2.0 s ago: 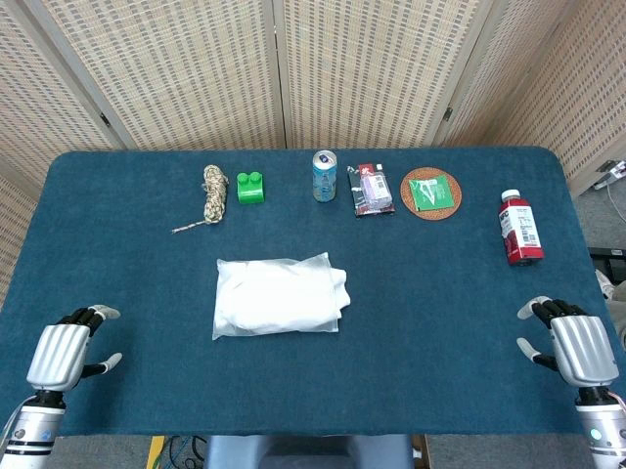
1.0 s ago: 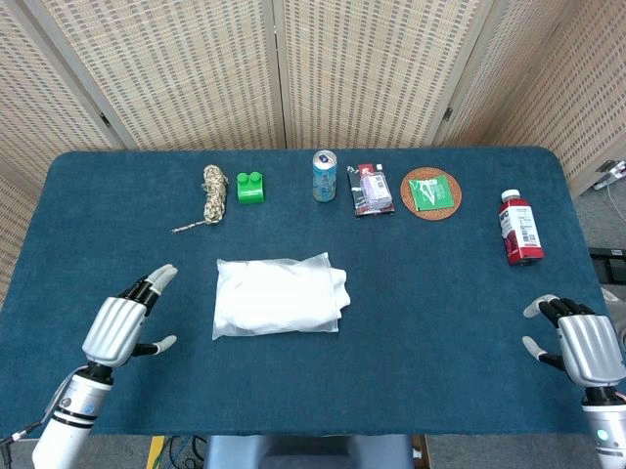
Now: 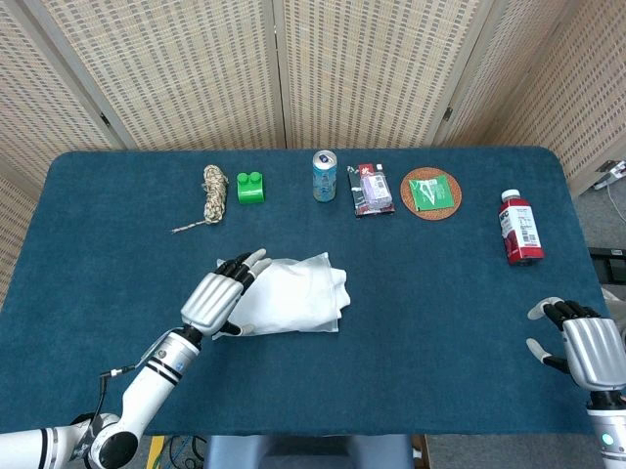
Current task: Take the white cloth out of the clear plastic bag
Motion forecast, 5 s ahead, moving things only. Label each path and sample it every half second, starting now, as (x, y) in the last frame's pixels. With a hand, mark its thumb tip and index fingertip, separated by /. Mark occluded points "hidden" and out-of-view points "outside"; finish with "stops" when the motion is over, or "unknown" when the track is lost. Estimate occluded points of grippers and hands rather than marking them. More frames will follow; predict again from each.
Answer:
left robot hand: (253, 327)/(271, 260) (256, 328)/(278, 263) (267, 325)/(289, 263) (270, 325)/(292, 266) (272, 324)/(294, 270) (273, 322)/(295, 273) (274, 321)/(293, 277) (273, 322)/(292, 280) (271, 327)/(293, 284) stops
right robot hand: (528, 340)/(529, 317) (519, 340)/(520, 317) (518, 342)/(518, 318) (516, 341)/(516, 318) (513, 340)/(513, 318) (509, 338)/(509, 315) (502, 333)/(502, 310) (476, 323)/(475, 299) (428, 309)/(425, 284) (387, 305)/(380, 278) (357, 303)/(347, 275)

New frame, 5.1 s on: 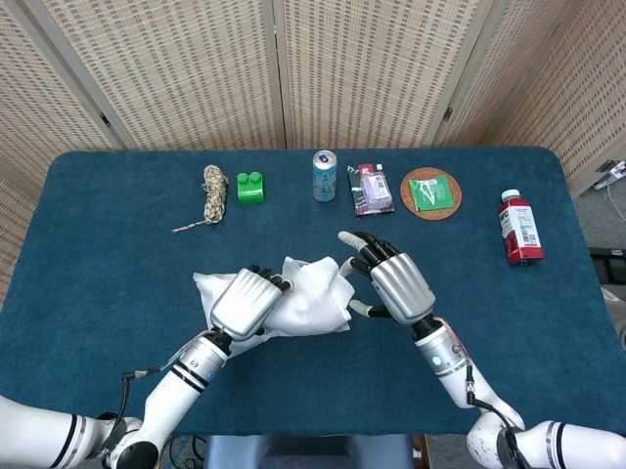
white cloth: (280, 303) (279, 302) (277, 302) (276, 303) (274, 304) (273, 306) (280, 300) (299, 296) (312, 290) (316, 288) (317, 287)
clear plastic bag: (272, 305) (271, 304) (269, 304) (268, 304) (266, 305) (266, 308) (275, 303) (295, 298) (309, 291) (313, 289) (314, 289)
left robot hand: (269, 328)/(291, 284) (268, 329)/(290, 285) (267, 329)/(289, 285) (266, 330)/(289, 287) (263, 331)/(286, 288) (257, 334)/(280, 290) (241, 337)/(266, 283) (240, 345)/(272, 289) (257, 355)/(284, 319) (277, 364)/(303, 333) (280, 361)/(304, 330)
right robot hand: (351, 302)/(341, 275) (338, 304)/(326, 275) (332, 306)/(315, 275) (327, 307)/(308, 274) (325, 307)/(306, 279) (322, 303)/(311, 283) (325, 292)/(316, 273) (352, 281)/(344, 261) (371, 277)/(365, 258) (375, 276)/(369, 257) (376, 276)/(370, 257)

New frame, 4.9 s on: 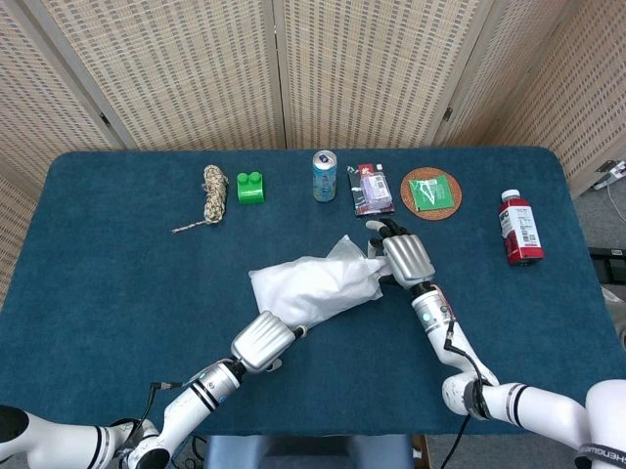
white cloth: (317, 287) (316, 287) (316, 287) (316, 287) (316, 287) (316, 288) (319, 287) (328, 278) (352, 266) (358, 265) (363, 264)
clear plastic bag: (314, 289) (313, 289) (313, 289) (313, 289) (313, 289) (312, 290) (307, 290) (286, 284) (228, 284) (228, 270) (227, 270)
left robot hand: (281, 362)/(306, 331) (275, 357)/(297, 327) (269, 352)/(289, 325) (271, 347)/(287, 326) (273, 344)/(286, 327) (272, 343)/(285, 328) (260, 343)/(273, 325) (225, 332)/(236, 308) (170, 328)/(177, 306) (165, 328)/(176, 271) (129, 321)/(132, 265)
right robot hand: (377, 276)/(371, 257) (374, 278)/(368, 258) (373, 278)/(367, 259) (372, 278)/(367, 260) (372, 278)/(367, 260) (372, 278)/(367, 259) (378, 274)/(372, 254) (391, 259)/(385, 239) (408, 249)/(403, 230) (399, 257)/(401, 185) (460, 283)/(457, 213)

